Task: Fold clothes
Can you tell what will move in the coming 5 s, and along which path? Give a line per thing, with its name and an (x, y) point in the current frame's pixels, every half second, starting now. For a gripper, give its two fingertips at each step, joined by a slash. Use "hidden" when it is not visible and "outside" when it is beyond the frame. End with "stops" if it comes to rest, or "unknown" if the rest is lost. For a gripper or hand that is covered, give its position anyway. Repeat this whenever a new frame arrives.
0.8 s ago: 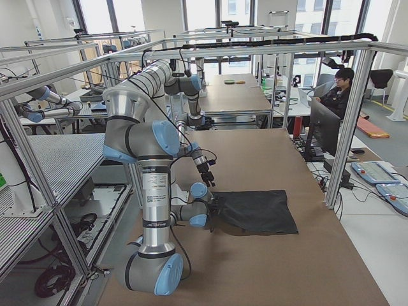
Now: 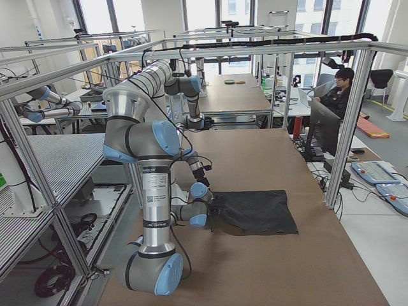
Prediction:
black garment: (254, 212) (254, 212) (253, 212) (244, 212) (235, 212) (239, 212) (243, 212) (246, 213) (247, 215) stops
left gripper: (218, 216)/(218, 214) (218, 216)/(218, 214) (217, 215)/(217, 213) (211, 212)/(211, 210) (204, 208)/(204, 206) (215, 208)/(216, 206) (228, 208)/(229, 206) (236, 210)/(238, 208) (241, 212)/(244, 210) (243, 212)/(247, 210) (241, 209)/(246, 206)
right gripper: (208, 189)/(210, 187) (207, 189)/(209, 187) (206, 188)/(208, 186) (204, 183)/(206, 182) (201, 179)/(203, 178) (220, 178)/(222, 178) (241, 178)/(243, 177) (252, 179)/(255, 178) (256, 180)/(260, 178) (261, 176)/(266, 174) (266, 163)/(272, 162)

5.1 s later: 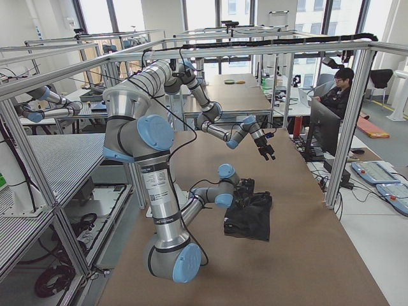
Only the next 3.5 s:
left gripper: (240, 208)/(246, 205) (233, 208)/(238, 206) (228, 208)/(232, 207) (238, 213)/(242, 211) (252, 220)/(256, 217) (286, 233)/(289, 231) (300, 249)/(303, 246) (312, 263)/(315, 261)
right gripper: (268, 160)/(274, 159) (268, 156)/(274, 155) (268, 152)/(275, 151) (269, 153)/(275, 152) (270, 154)/(276, 153) (273, 156)/(280, 156) (276, 150)/(282, 151) (280, 145)/(285, 146)

